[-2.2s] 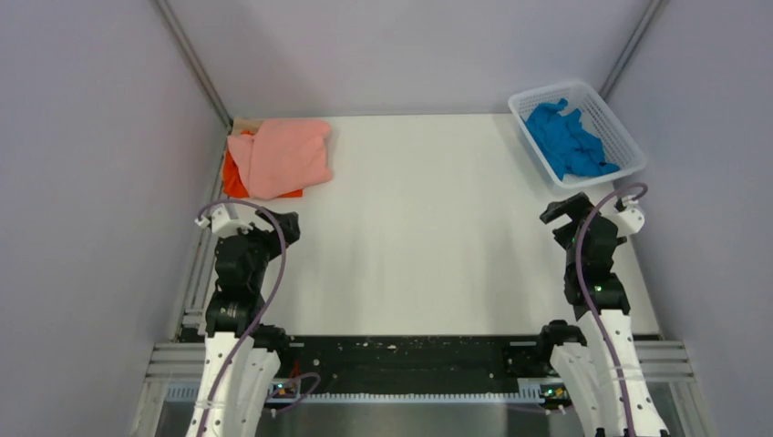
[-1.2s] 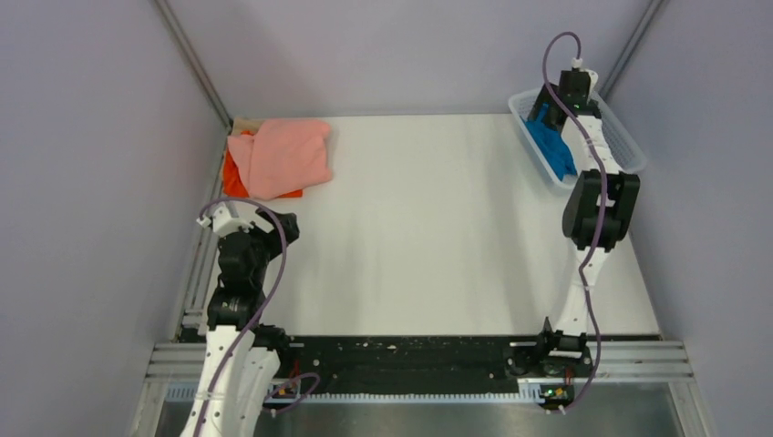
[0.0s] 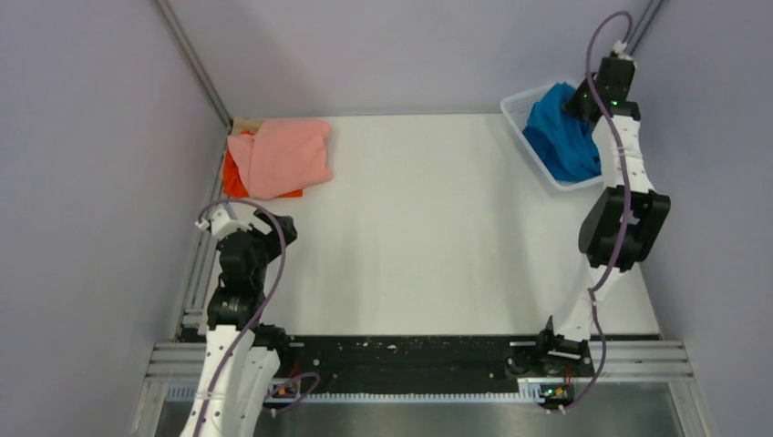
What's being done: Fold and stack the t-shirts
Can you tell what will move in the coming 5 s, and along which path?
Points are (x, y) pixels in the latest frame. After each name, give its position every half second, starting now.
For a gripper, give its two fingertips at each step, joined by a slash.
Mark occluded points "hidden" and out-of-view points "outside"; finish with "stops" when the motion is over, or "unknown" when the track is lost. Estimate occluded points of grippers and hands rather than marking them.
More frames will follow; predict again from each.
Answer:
blue t-shirt: (564, 134) (532, 75) (427, 187) (426, 221) (428, 221) (429, 221) (424, 223) (415, 210) (429, 194) (426, 204) (423, 213)
robot's left gripper: (263, 239)/(289, 218) (254, 239)/(279, 216) (266, 235)/(288, 216) (310, 249)/(331, 230) (345, 237)/(367, 226) (377, 224)/(377, 224) (367, 232)/(367, 232) (336, 210)/(336, 210) (258, 183)/(258, 183) (263, 184)/(263, 184) (271, 173)/(271, 173)
robot's right gripper: (565, 107)/(565, 107) (542, 24)/(543, 24) (447, 150)/(452, 150) (480, 175)/(514, 179) (473, 208)/(506, 210) (447, 202)/(475, 196) (461, 192)/(468, 191) (494, 161)/(495, 161) (584, 115)/(584, 116) (573, 122)/(574, 122) (566, 122)/(566, 122)

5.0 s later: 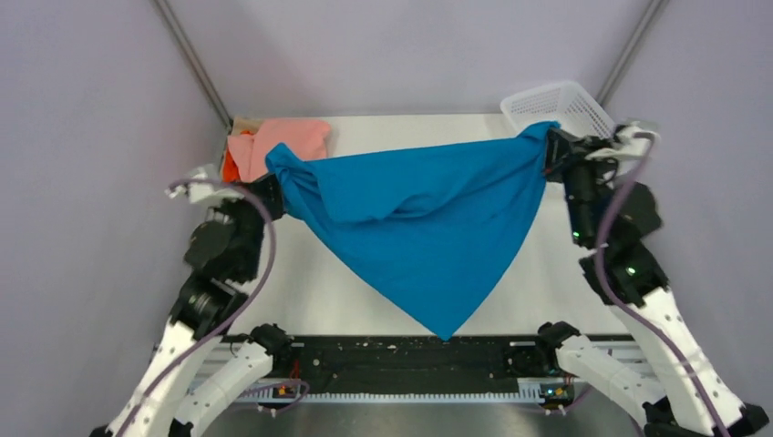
blue t-shirt: (423, 214) (419, 237) (419, 245) (420, 245) (421, 245) (408, 245) (396, 244) (385, 244) (381, 244) (385, 238) (438, 213)
robot's left gripper: (276, 171)/(276, 171) (302, 213)/(333, 199) (386, 278)/(418, 290) (386, 300)/(414, 306) (418, 304)/(418, 304) (331, 253)/(331, 253) (318, 256)/(318, 256) (318, 256)/(318, 256) (315, 253)/(315, 253) (315, 252)/(315, 252) (314, 183)/(314, 183)
robot's right gripper: (553, 127)/(553, 127) (495, 201)/(530, 211) (504, 199)/(539, 210) (502, 201)/(537, 211) (502, 201)/(537, 211) (472, 211)/(503, 212) (461, 209)/(491, 208) (437, 236)/(466, 228) (450, 252)/(474, 249) (462, 251)/(462, 251) (522, 136)/(522, 136)

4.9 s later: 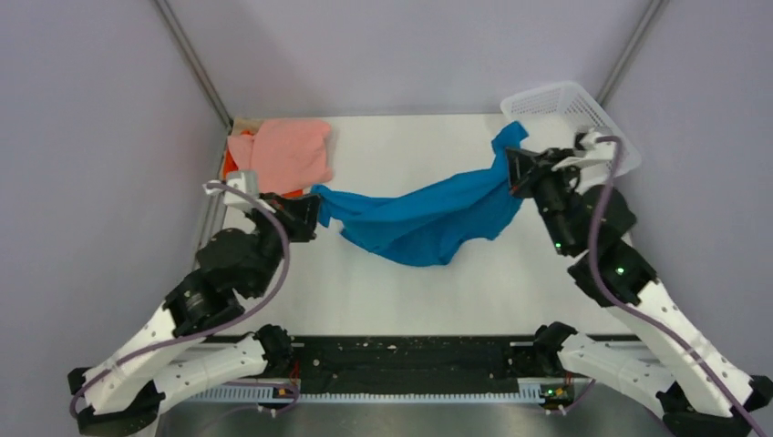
blue t-shirt: (431, 212) (479, 220) (440, 232) (420, 228) (416, 216) (414, 214) (414, 214) (423, 228) (426, 234) (426, 231) (427, 226)
robot's left gripper: (319, 193)/(319, 193) (284, 159)/(284, 159) (326, 138)/(326, 138) (328, 158)/(328, 158) (320, 136)/(346, 120) (328, 165)/(356, 151) (335, 208)/(361, 193) (334, 248)/(360, 230) (321, 231)/(349, 213) (330, 213)/(356, 198) (329, 203)/(354, 185)
robot's right gripper: (509, 146)/(509, 146) (672, 104)/(672, 104) (538, 99)/(538, 99) (486, 135)/(486, 135) (452, 109)/(482, 106) (458, 154)/(492, 154) (455, 216)/(486, 219) (477, 219)/(508, 228) (473, 203)/(504, 211) (465, 193)/(495, 199) (469, 177)/(499, 183)

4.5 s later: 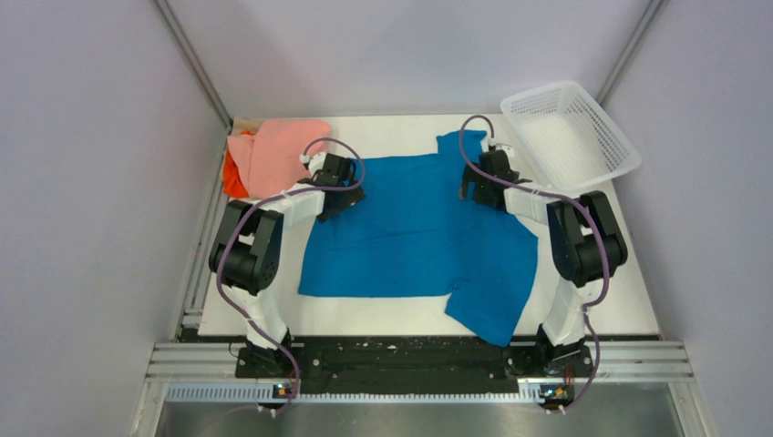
blue t-shirt: (426, 231) (427, 226) (428, 221) (429, 218) (429, 218) (429, 218) (429, 218) (429, 218) (429, 218) (424, 210) (421, 199)
robot's left gripper: (330, 214)/(356, 198) (329, 202)/(354, 185) (314, 258)/(342, 241) (304, 291)/(329, 271) (309, 280)/(322, 269) (318, 270)/(318, 270) (317, 263)/(317, 263) (315, 268)/(315, 268) (313, 266)/(313, 266) (310, 261)/(310, 261) (307, 240)/(307, 240)
robot's right gripper: (465, 193)/(495, 200) (469, 177)/(499, 183) (489, 208)/(522, 217) (488, 208)/(520, 218) (488, 208)/(520, 217) (488, 206)/(518, 216) (455, 262)/(485, 261) (471, 307)/(499, 306) (489, 310)/(494, 311) (497, 272)/(497, 272) (492, 211)/(493, 211)

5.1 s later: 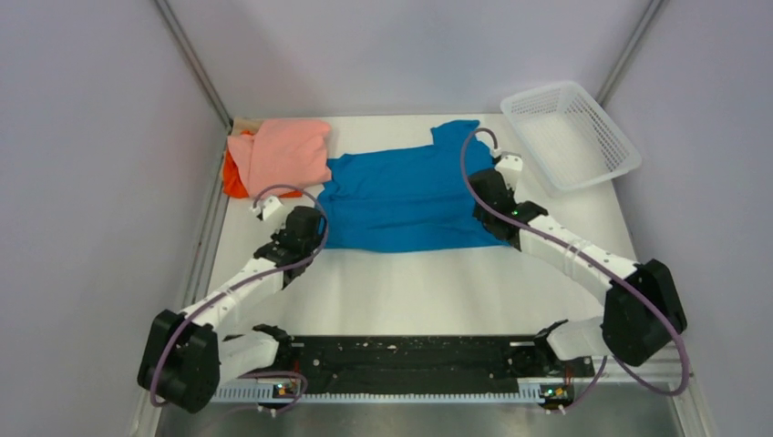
blue t-shirt: (420, 196) (421, 195) (422, 194) (422, 194) (422, 194) (423, 194) (423, 201) (424, 212) (423, 221) (423, 228) (420, 236)
robot's left gripper: (308, 234)/(308, 234) (309, 225)/(309, 225) (301, 219)/(326, 198) (327, 231)/(352, 214) (344, 228)/(368, 212) (342, 227)/(367, 212) (343, 232)/(367, 217) (341, 261)/(368, 247) (331, 282)/(358, 267) (331, 248)/(360, 234) (334, 255)/(363, 241)
robot's right gripper: (488, 204)/(488, 204) (485, 187)/(485, 187) (468, 167)/(491, 170) (454, 202)/(484, 206) (436, 188)/(465, 192) (438, 169)/(467, 172) (454, 216)/(484, 222) (466, 241)/(495, 252) (482, 265)/(513, 278) (470, 225)/(501, 236) (481, 245)/(512, 259)

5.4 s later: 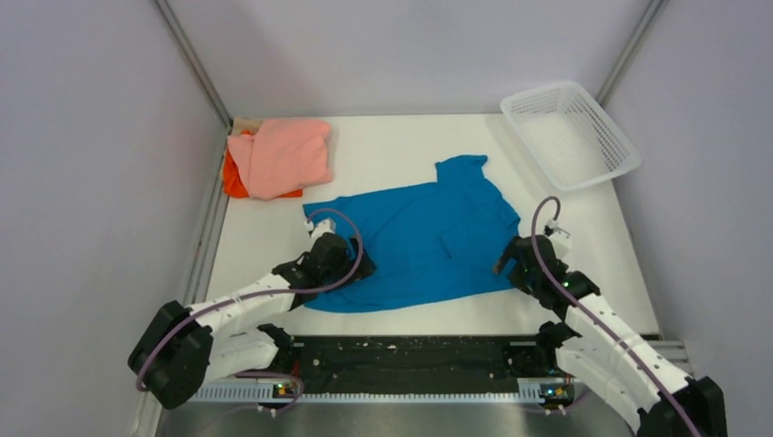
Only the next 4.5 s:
robot's left gripper: (347, 279)/(375, 267) (309, 238)/(337, 219) (296, 227)/(312, 212) (311, 210)/(315, 207) (312, 206)/(312, 206) (304, 188)/(304, 188) (303, 189)/(303, 189) (304, 192)/(304, 192) (306, 192)/(306, 192) (305, 219)/(305, 219)
robot's right gripper: (497, 265)/(527, 282) (474, 216)/(505, 228) (468, 193)/(501, 202) (477, 186)/(511, 196) (478, 187)/(511, 196) (467, 148)/(498, 155) (460, 152)/(485, 156) (460, 155)/(474, 156) (460, 161)/(460, 161) (489, 171)/(489, 171)

